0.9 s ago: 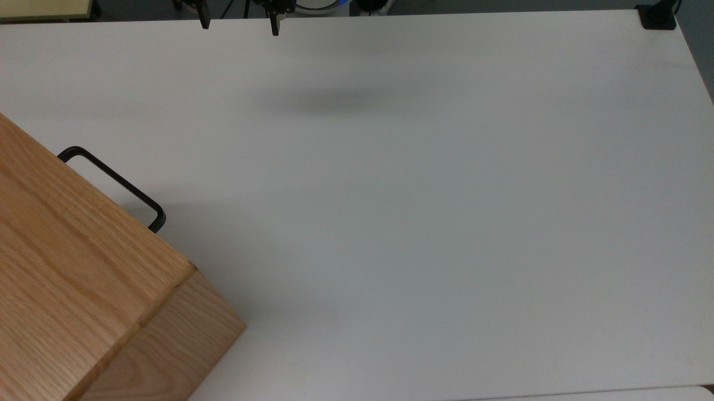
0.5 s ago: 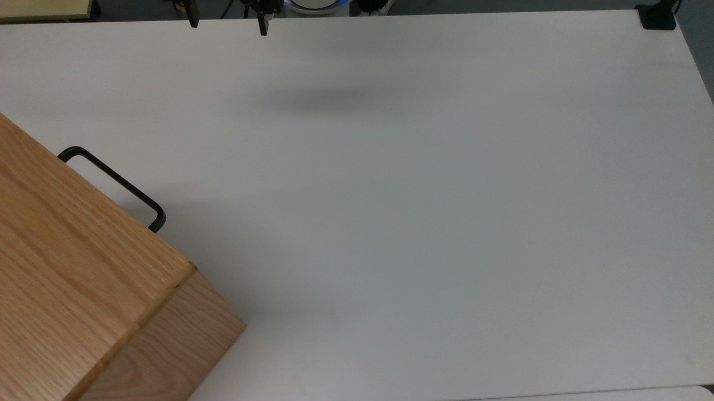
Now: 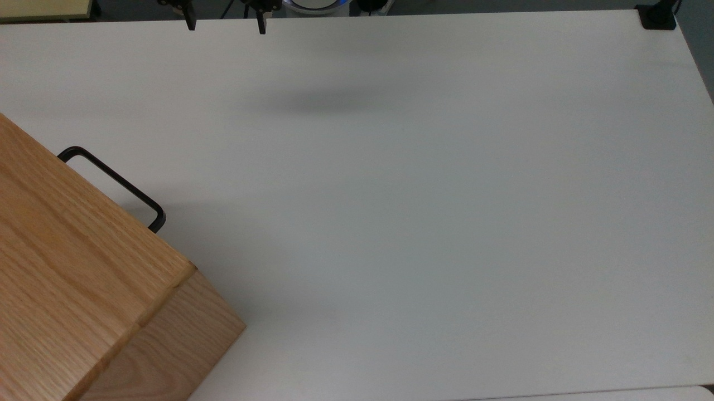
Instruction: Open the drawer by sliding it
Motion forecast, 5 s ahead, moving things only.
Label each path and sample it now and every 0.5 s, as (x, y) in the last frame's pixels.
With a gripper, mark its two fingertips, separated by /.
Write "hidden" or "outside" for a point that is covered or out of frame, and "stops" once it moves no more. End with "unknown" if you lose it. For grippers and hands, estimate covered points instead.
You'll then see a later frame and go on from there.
wooden drawer with black handle: (50, 263) (50, 263) (50, 263) (50, 263) (50, 263) (50, 263) (52, 261) (66, 248) (131, 187) (168, 150) (168, 150)
gripper: (196, 28)/(260, 32) (170, 68)/(237, 60) (135, 119)/(203, 106) (81, 142)/(151, 136) (95, 179)/(148, 169) (112, 184)/(134, 180) (116, 183)/(127, 181) (126, 176)/(136, 174) (194, 118)/(202, 116) (250, 81)/(255, 79) (275, 64)/(307, 51)

